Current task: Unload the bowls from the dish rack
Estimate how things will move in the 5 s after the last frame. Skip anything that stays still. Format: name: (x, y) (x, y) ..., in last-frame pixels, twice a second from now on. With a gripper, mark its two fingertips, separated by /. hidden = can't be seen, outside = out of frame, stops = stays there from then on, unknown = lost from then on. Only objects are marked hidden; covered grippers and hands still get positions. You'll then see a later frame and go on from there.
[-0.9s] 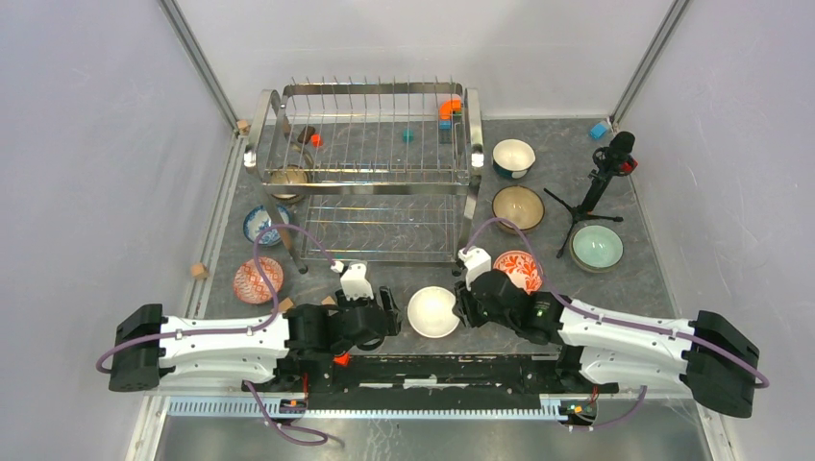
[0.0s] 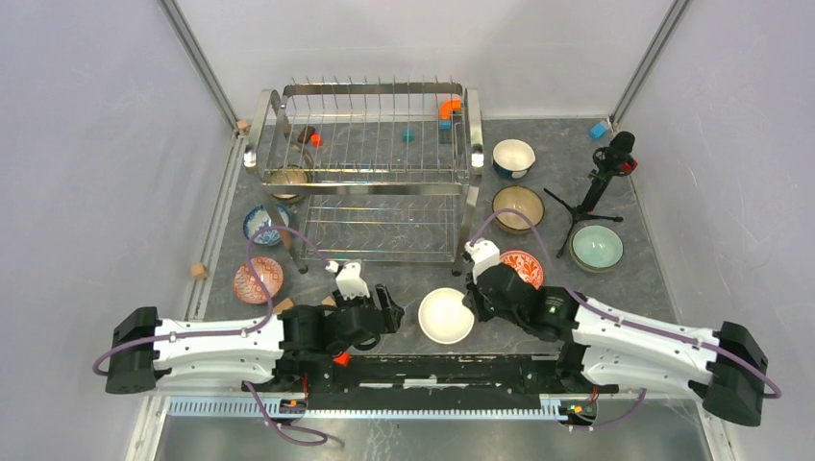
white bowl: (446, 316) (443, 318) (441, 319) (441, 317) (441, 317) (441, 317) (443, 317) (440, 322) (427, 325) (428, 332) (422, 331)
robot's left gripper: (375, 312)/(401, 310) (360, 305)/(388, 301) (330, 300)/(364, 293) (306, 299)/(342, 287) (294, 296)/(323, 274) (277, 296)/(298, 265) (299, 305)/(322, 278) (329, 306)/(363, 296) (355, 303)/(388, 303) (371, 317)/(400, 326) (376, 320)/(401, 328)
robot's right gripper: (466, 299)/(466, 299) (464, 303)/(464, 303) (458, 305)/(462, 302) (455, 299)/(474, 286) (461, 305)/(480, 292) (461, 304)/(480, 290) (461, 312)/(477, 302) (458, 308)/(458, 308) (441, 307)/(441, 307) stops

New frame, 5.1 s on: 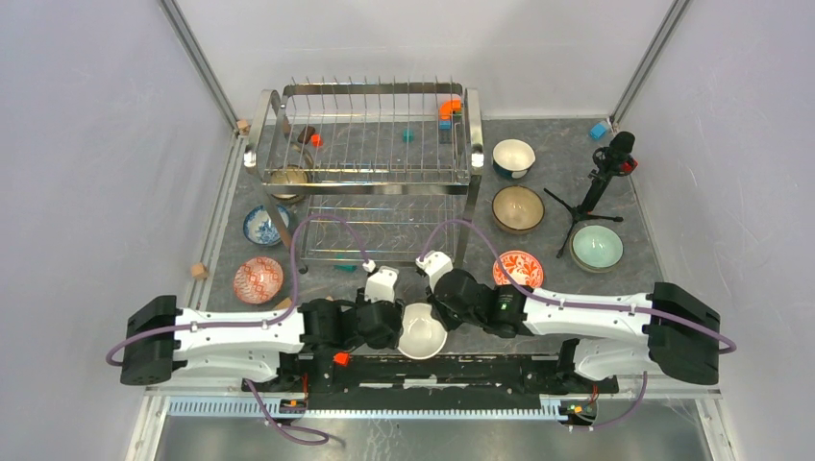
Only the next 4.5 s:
white bowl: (420, 331) (414, 332) (370, 305) (322, 293) (303, 290) (306, 292) stops
robot's left gripper: (380, 323)/(401, 329) (392, 323)/(392, 323) (346, 303)/(346, 303) (298, 300)/(298, 300) (281, 308)/(281, 308) (291, 309)/(291, 309) (296, 315)/(296, 315) (298, 323)/(308, 303) (300, 305)/(323, 277) (324, 283)/(358, 272)
robot's right gripper: (435, 311)/(435, 311) (425, 314)/(435, 306) (424, 312)/(450, 289) (437, 320)/(462, 298) (437, 321)/(461, 300) (438, 322)/(462, 301) (438, 321)/(462, 300) (439, 321)/(463, 300) (441, 321)/(465, 299) (440, 313)/(466, 292)

